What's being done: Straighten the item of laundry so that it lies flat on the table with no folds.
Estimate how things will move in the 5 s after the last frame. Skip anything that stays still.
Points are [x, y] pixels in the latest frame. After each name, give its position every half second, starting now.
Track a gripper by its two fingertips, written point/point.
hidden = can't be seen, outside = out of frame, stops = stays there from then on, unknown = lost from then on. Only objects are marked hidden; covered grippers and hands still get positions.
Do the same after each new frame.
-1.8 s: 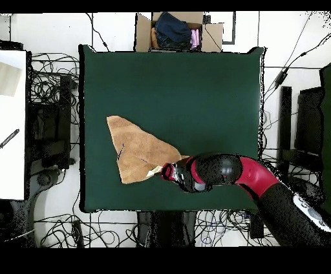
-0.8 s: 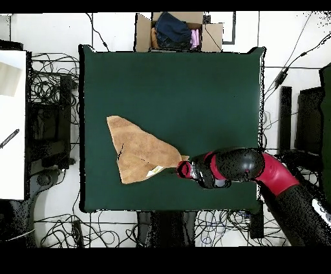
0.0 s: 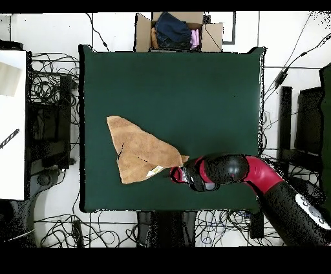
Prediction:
gripper: [166, 176]/[174, 174] [165, 176]/[172, 175] [167, 171]/[174, 170] [170, 171]/[177, 169] [174, 172]/[181, 170] [177, 175]/[184, 172] [182, 174]/[188, 172] [189, 173]/[195, 172] [190, 172]/[196, 170] [189, 169]/[195, 167] [189, 167]/[194, 165]

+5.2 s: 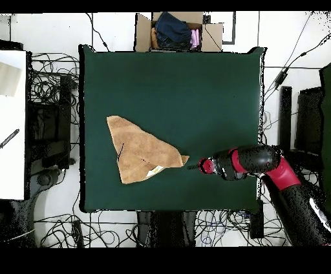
gripper: [189, 166]/[194, 165] [188, 166]/[193, 164] [187, 163]/[193, 161] [186, 162]/[191, 160] [186, 162]/[192, 160] [186, 162]/[192, 161] [186, 164]/[192, 162] [186, 163]/[192, 161] [181, 162]/[187, 159] [177, 161]/[183, 159] [174, 163]/[181, 160]

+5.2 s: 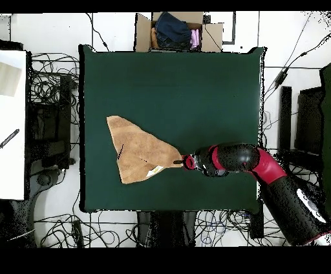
gripper: [174, 161]/[181, 158] [173, 160]/[180, 157] [169, 163]/[176, 160] [165, 164]/[172, 161] [164, 165]/[171, 162] [165, 166]/[172, 163] [164, 167]/[171, 163] [168, 166]/[175, 163] [173, 167]/[180, 163] stops

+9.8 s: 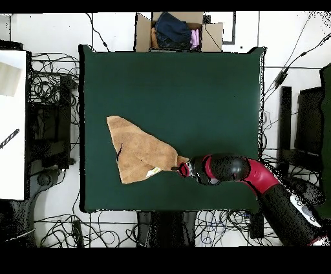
gripper: [171, 167]/[178, 165] [171, 167]/[178, 164] [171, 166]/[178, 163] [164, 170]/[171, 166] [163, 171]/[170, 167] [163, 170]/[170, 166] [165, 167]/[172, 163] [167, 166]/[175, 163] [169, 165]/[176, 162] [172, 162]/[172, 162] [172, 163]/[172, 163]

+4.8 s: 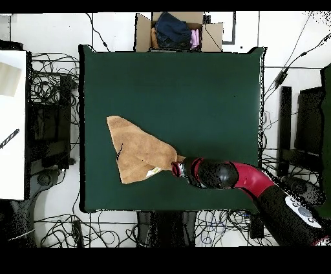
tan towel: [140, 152] [140, 152] [140, 152] [142, 152] [144, 153] [145, 153] [145, 153] [147, 153] [148, 154] [149, 154] [151, 155]
gripper: [172, 162]/[172, 162] [172, 163]/[172, 163] [172, 163]/[172, 163] [175, 165]/[175, 165] [178, 165]/[178, 165] [180, 165]/[180, 165] [180, 165]/[180, 165] [181, 165]/[181, 165] [182, 166]/[182, 166] [184, 166]/[184, 166] [186, 166]/[186, 166]

